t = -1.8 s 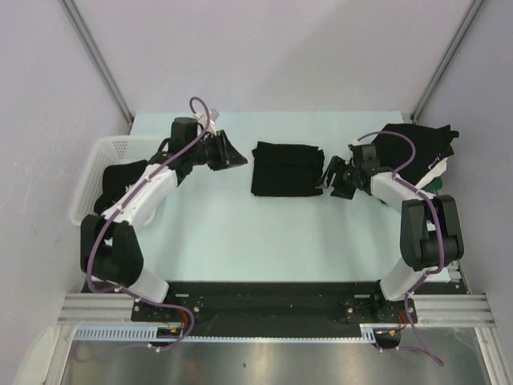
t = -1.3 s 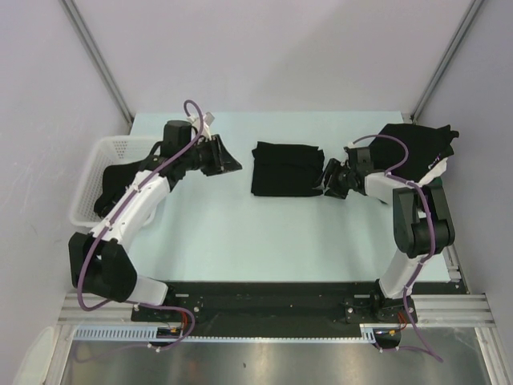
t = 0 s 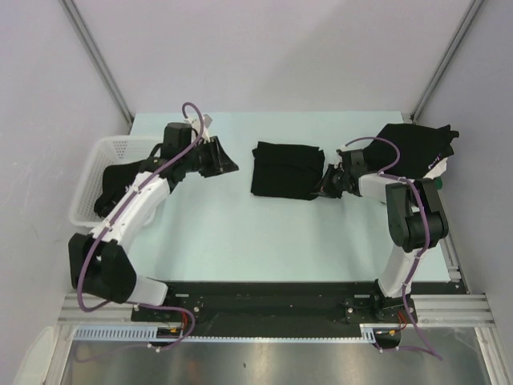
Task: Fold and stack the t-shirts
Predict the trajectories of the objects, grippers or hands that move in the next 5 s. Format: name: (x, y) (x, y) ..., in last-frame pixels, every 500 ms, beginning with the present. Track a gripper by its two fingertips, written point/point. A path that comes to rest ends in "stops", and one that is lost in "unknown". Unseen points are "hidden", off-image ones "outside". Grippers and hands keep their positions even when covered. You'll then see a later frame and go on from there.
folded black t-shirt: (287, 171) (283, 182) (286, 191) (286, 193) (286, 193) (286, 193) (286, 193) (286, 193) (286, 193) (286, 193) (291, 175)
robot's left gripper: (232, 169)/(237, 167) (246, 163)/(251, 160) (256, 162)/(262, 159) (256, 172)/(264, 167) (264, 168)/(273, 162) (264, 170)/(275, 165) (258, 171)/(270, 167) (263, 168)/(275, 164) (272, 172)/(281, 168) (277, 174)/(277, 174) (282, 160)/(282, 160)
robot's right gripper: (313, 193)/(313, 193) (304, 210)/(304, 210) (309, 220)/(309, 220) (309, 221)/(309, 221) (310, 221)/(310, 221) (309, 221)/(309, 221) (309, 221)/(309, 221) (309, 221)/(309, 221) (308, 221)/(308, 221) (309, 221)/(309, 221) (314, 184)/(314, 184)

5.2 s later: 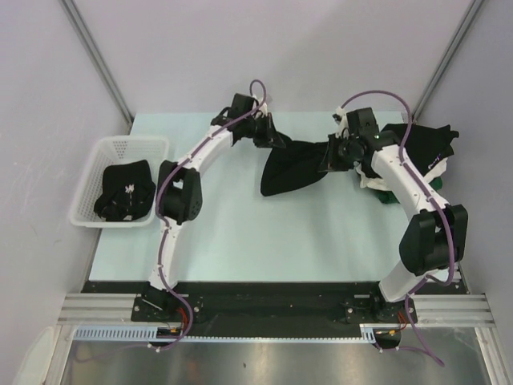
folded black t-shirt: (294, 164) (327, 136) (361, 127) (392, 123) (405, 125) (410, 125) (411, 138) (410, 147) stops
robot's left gripper: (285, 147)/(285, 147) (299, 124)/(299, 124) (336, 121)/(336, 121) (357, 117)/(357, 117) (368, 120)/(368, 120) (370, 120)/(370, 120) (371, 135)/(371, 135) (372, 143)/(372, 143) (373, 147)/(373, 147) (365, 145)/(368, 142) (355, 148)/(361, 143)
robot's right gripper: (321, 170)/(321, 170) (361, 129)/(361, 129) (406, 105)/(406, 105) (435, 115)/(435, 115) (453, 117)/(453, 117) (462, 112)/(462, 112) (464, 125)/(464, 125) (462, 145)/(462, 145) (460, 154)/(460, 154) (462, 154)/(470, 158) (455, 141)/(474, 150)

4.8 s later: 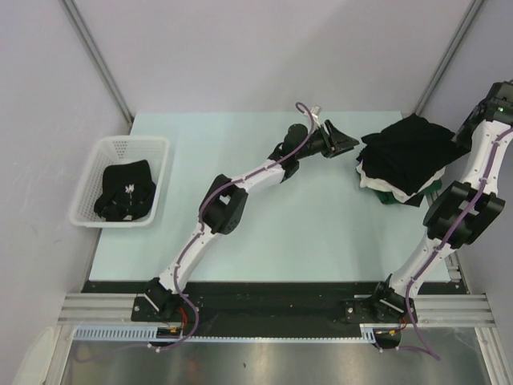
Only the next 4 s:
robot's left gripper: (354, 147)/(359, 142) (354, 147)/(361, 141) (341, 151)/(352, 145) (288, 135)/(306, 134) (257, 164)/(275, 163) (258, 168)/(274, 168) (256, 154)/(272, 155) (251, 161)/(268, 160) (237, 147)/(257, 146)
robot's right gripper: (460, 147)/(474, 154) (453, 127)/(483, 142) (444, 112)/(475, 126) (401, 111)/(432, 117) (412, 104)/(412, 104) (410, 116)/(411, 116) (386, 116)/(416, 120) (370, 115)/(401, 120) (350, 109)/(380, 111)

